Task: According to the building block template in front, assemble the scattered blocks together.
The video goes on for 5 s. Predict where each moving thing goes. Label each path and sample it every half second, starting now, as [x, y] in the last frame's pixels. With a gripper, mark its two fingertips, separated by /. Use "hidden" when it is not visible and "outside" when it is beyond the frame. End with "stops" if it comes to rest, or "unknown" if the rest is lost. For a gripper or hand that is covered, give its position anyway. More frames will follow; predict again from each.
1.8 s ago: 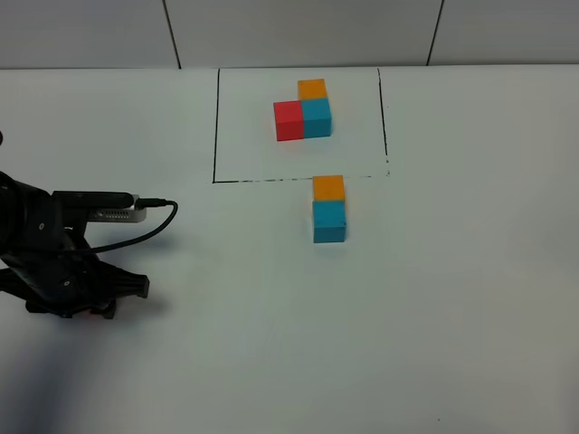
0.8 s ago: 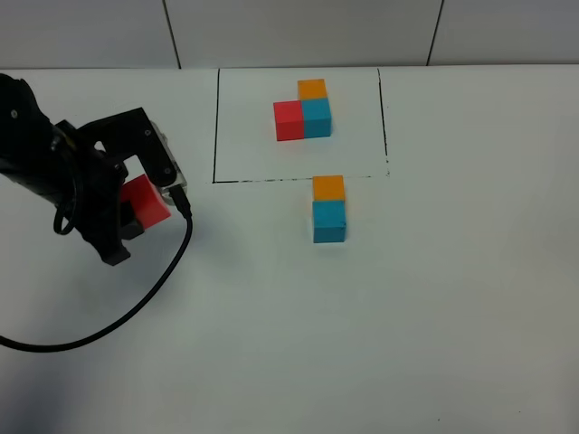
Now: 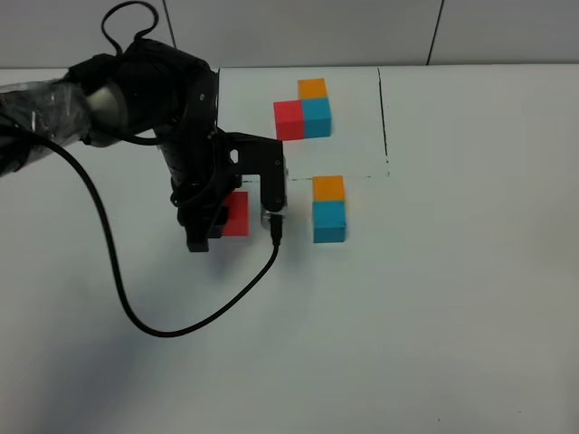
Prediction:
red block: [233, 213] [271, 220] [281, 223] [284, 223] [287, 221] [293, 221] stops
black robot gripper: [221, 231]/[222, 201] [262, 236]/[263, 206] [273, 238]/[274, 208] [275, 239]/[276, 209] [278, 237]/[279, 207] [284, 236]/[285, 206] [287, 237]/[288, 207] [287, 237]/[288, 207] [287, 237]/[288, 207] [281, 230]/[279, 191] [205, 166]/[192, 130]

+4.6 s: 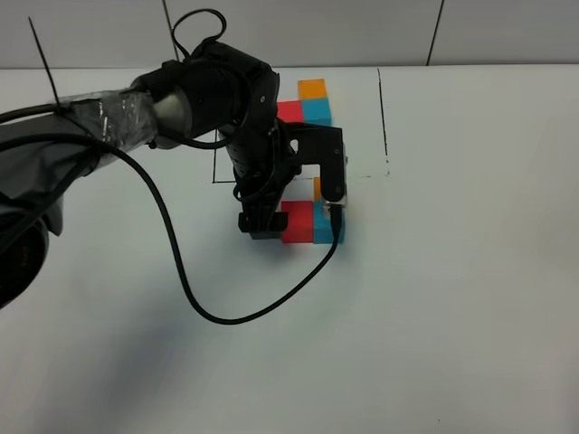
black robot gripper: [280, 227]/[276, 185] [190, 154]/[175, 119] outside outside outside outside outside outside outside outside outside

